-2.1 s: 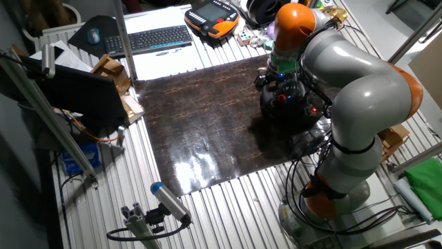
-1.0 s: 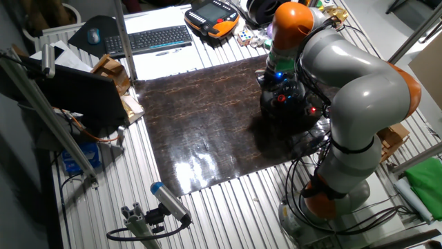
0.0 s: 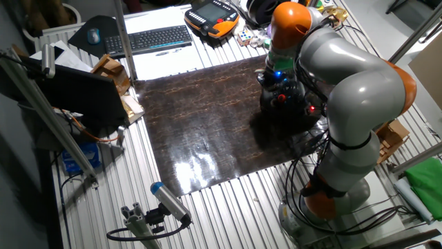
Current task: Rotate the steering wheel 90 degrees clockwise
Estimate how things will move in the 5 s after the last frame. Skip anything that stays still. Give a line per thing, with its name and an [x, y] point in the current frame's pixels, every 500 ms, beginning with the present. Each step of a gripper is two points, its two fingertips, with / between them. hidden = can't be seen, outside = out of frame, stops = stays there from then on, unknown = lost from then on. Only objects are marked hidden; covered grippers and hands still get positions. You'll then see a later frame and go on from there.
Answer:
gripper: [265, 88]/[265, 88] [268, 88]/[268, 88] [269, 88]/[269, 88] [270, 86]/[270, 86] [272, 83]/[272, 83] [274, 81]/[274, 81] [275, 81]/[275, 81] [277, 80]/[277, 80] stops

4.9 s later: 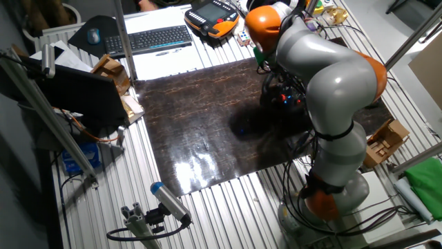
gripper: [278, 80]/[278, 80] [280, 76]/[280, 76] [279, 73]/[279, 73] [279, 72]/[279, 72] [279, 66]/[280, 72] [281, 58]/[282, 71] [283, 56]/[283, 69] [285, 57]/[285, 68] [287, 58]/[286, 68] stops

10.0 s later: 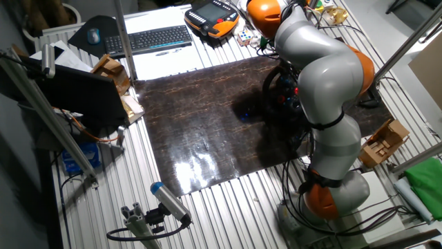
gripper: [288, 57]/[287, 69] [289, 57]/[288, 69] [291, 59]/[289, 68] [292, 60]/[290, 67] [292, 60]/[290, 66] [294, 61]/[292, 67] [295, 62]/[293, 67] [295, 62]/[293, 68] stops

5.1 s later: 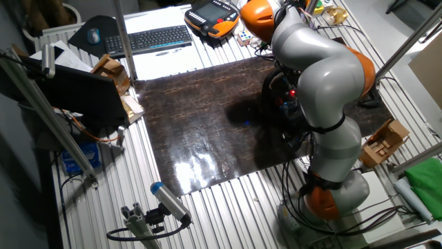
gripper: [298, 64]/[296, 70] [298, 64]/[295, 70] [298, 64]/[295, 70] [298, 64]/[295, 70] [298, 64]/[295, 70] [298, 64]/[295, 70] [295, 65]/[292, 71] [301, 64]/[299, 69] [306, 61]/[303, 67] [307, 62]/[304, 67] [311, 63]/[308, 68]

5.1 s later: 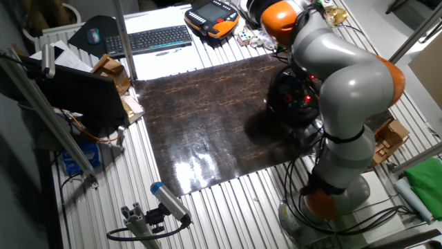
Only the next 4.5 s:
gripper: [311, 63]/[308, 68] [313, 64]/[310, 69] [310, 65]/[307, 70] [307, 64]/[304, 71] [303, 56]/[297, 74] [293, 59]/[290, 77] [286, 60]/[285, 78] [285, 61]/[287, 75] [287, 64]/[288, 71] [292, 62]/[293, 69]

